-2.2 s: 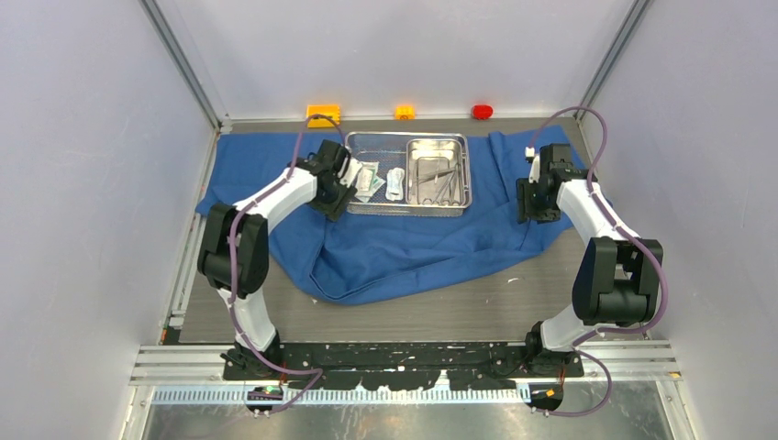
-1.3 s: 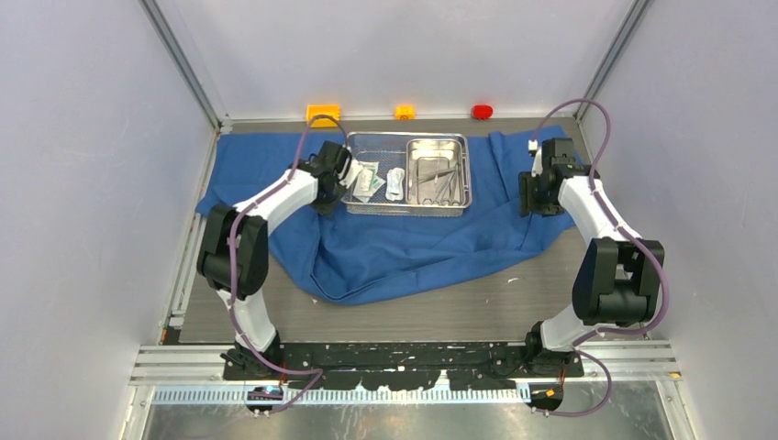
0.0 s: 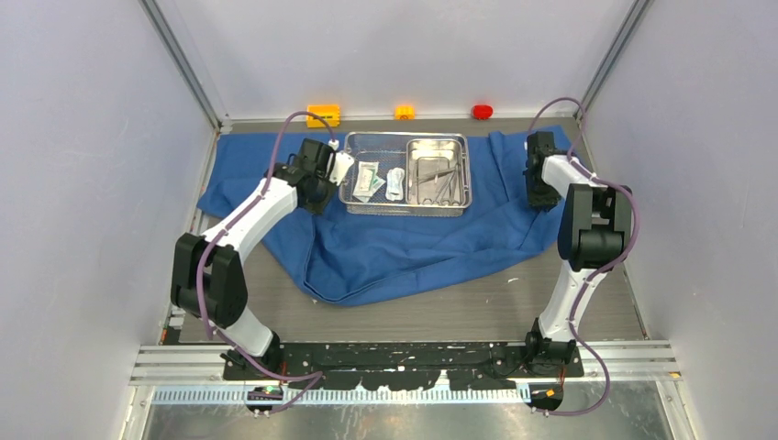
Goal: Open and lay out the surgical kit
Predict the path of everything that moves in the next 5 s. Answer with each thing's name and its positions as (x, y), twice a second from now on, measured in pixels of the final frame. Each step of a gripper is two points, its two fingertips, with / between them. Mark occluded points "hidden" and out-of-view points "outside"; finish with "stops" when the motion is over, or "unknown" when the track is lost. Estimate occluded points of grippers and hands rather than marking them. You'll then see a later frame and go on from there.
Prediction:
blue surgical drape: (387, 209) (388, 209) (390, 210) (393, 216) (398, 230) (405, 243) stops
robot's left gripper: (318, 208)/(318, 209) (309, 209)/(310, 210) (282, 217)/(283, 217) (245, 243)/(246, 243) (210, 273)/(210, 273) (204, 288)/(205, 289) (202, 250)/(233, 278) (236, 188)/(271, 203) (269, 179)/(298, 177) (280, 171)/(306, 166) (281, 172)/(305, 167)
robot's right gripper: (542, 211)/(548, 210) (563, 217)/(563, 217) (591, 226)/(591, 226) (603, 249)/(603, 249) (611, 286)/(611, 286) (607, 310)/(610, 309) (583, 272)/(615, 264) (545, 179)/(571, 179) (521, 156)/(538, 158) (534, 167)/(546, 168) (559, 173)/(566, 173)

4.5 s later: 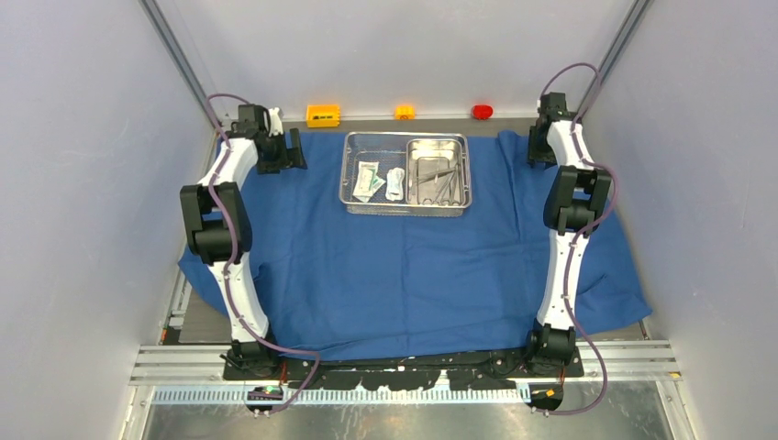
robot's left gripper: (280, 171)/(306, 166) (281, 172)/(305, 167) (277, 178)/(301, 175) (286, 175)/(309, 172) (295, 169)/(319, 166) (316, 184)/(337, 189) (324, 189)/(325, 190) (323, 189)/(323, 189) (321, 189)/(321, 189) stops
robot's right gripper: (535, 167)/(546, 168) (561, 173)/(567, 173) (570, 175)/(575, 175) (533, 154)/(551, 155) (499, 149)/(517, 149) (501, 160)/(519, 159) (502, 163)/(518, 162) (501, 162)/(516, 162) (486, 163)/(500, 165) (480, 166)/(494, 168) (490, 163)/(494, 163)

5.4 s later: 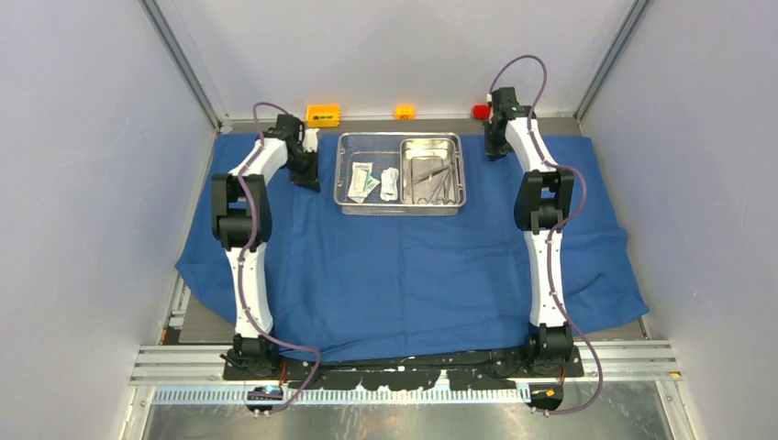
robot's right gripper: (493, 160)/(493, 160) (493, 157)/(493, 157) (487, 146)/(511, 146) (493, 151)/(517, 151) (502, 154)/(516, 155) (506, 154)/(506, 154) (506, 153)/(506, 153) (506, 151)/(506, 151) (504, 146)/(504, 146) (500, 138)/(500, 138) (499, 136)/(499, 136)

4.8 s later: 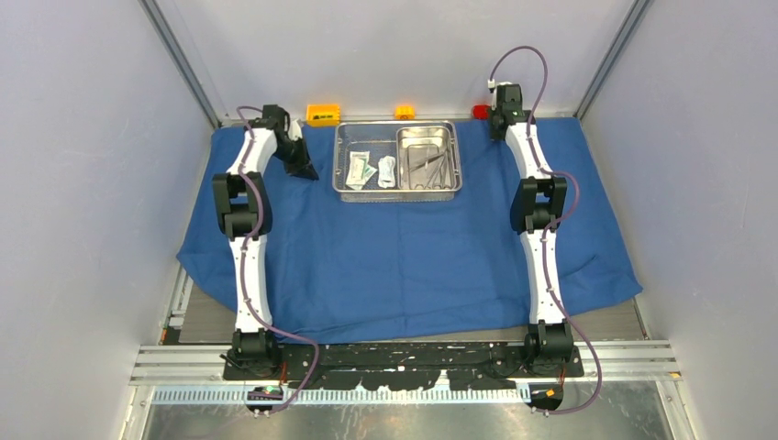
robot's left gripper: (316, 178)/(316, 178) (315, 179)/(316, 178) (315, 178)/(316, 178) (296, 177)/(309, 172) (264, 196)/(288, 196) (237, 236)/(262, 236) (227, 244)/(252, 247) (213, 243)/(239, 246) (215, 212)/(242, 209) stops
robot's right gripper: (499, 136)/(499, 136) (499, 136)/(499, 136) (499, 137)/(504, 136) (502, 136)/(525, 133) (513, 167)/(541, 163) (537, 218)/(560, 216) (543, 235)/(565, 232) (545, 226)/(568, 224) (537, 128)/(558, 133) (506, 135)/(523, 136) (519, 141)/(532, 141)

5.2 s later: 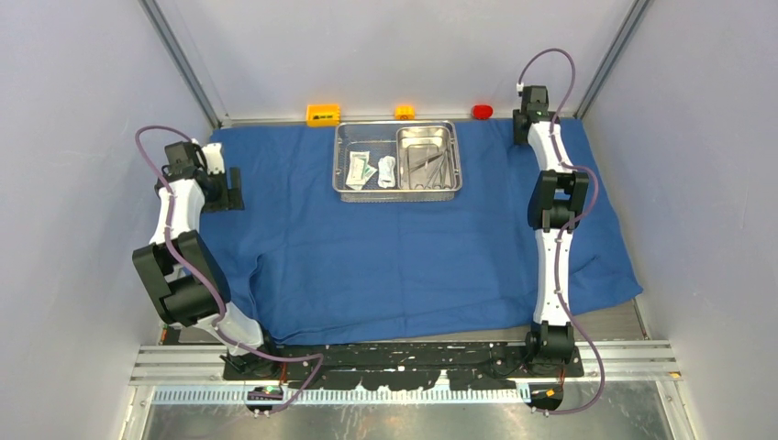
robot's left gripper: (215, 210)/(242, 207) (216, 212)/(243, 210) (214, 208)/(242, 205) (236, 210)/(262, 207) (243, 207)/(269, 205) (235, 221)/(262, 222) (226, 221)/(255, 224) (241, 255)/(266, 265) (235, 286)/(256, 300) (217, 297)/(237, 315) (197, 311)/(217, 331)
robot's right gripper: (524, 144)/(537, 142) (540, 147)/(553, 145) (551, 160)/(570, 159) (534, 175)/(554, 174) (534, 192)/(552, 189) (558, 204)/(576, 203) (556, 215)/(575, 214) (544, 262)/(563, 258) (556, 300)/(571, 293) (572, 327)/(586, 318) (581, 314)/(596, 304)

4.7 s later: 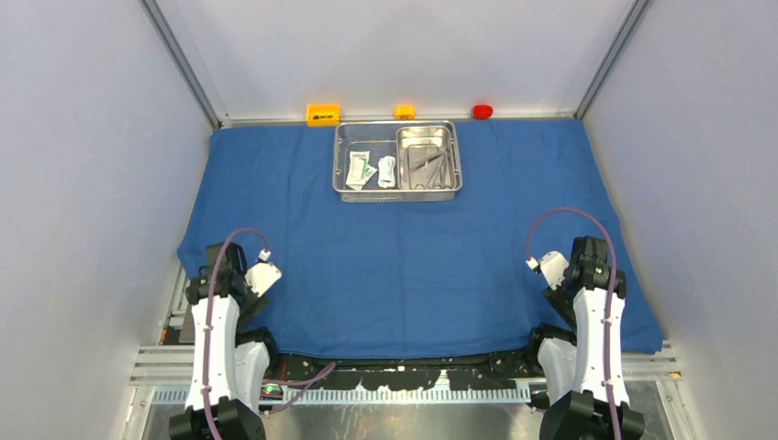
robot's left gripper: (214, 307)/(233, 326) (190, 303)/(211, 322) (188, 301)/(215, 318) (224, 285)/(251, 300) (227, 306)/(239, 315) (205, 303)/(206, 304) (180, 334)/(199, 346) (171, 301)/(205, 318) (213, 296)/(234, 309) (195, 312)/(210, 319) (168, 331)/(185, 336)
robot's right gripper: (577, 327)/(591, 316) (578, 304)/(593, 294) (570, 292)/(585, 283) (564, 288)/(579, 280) (563, 287)/(578, 279) (562, 285)/(576, 277) (550, 271)/(562, 261) (538, 267)/(551, 257) (534, 266)/(548, 257) stops

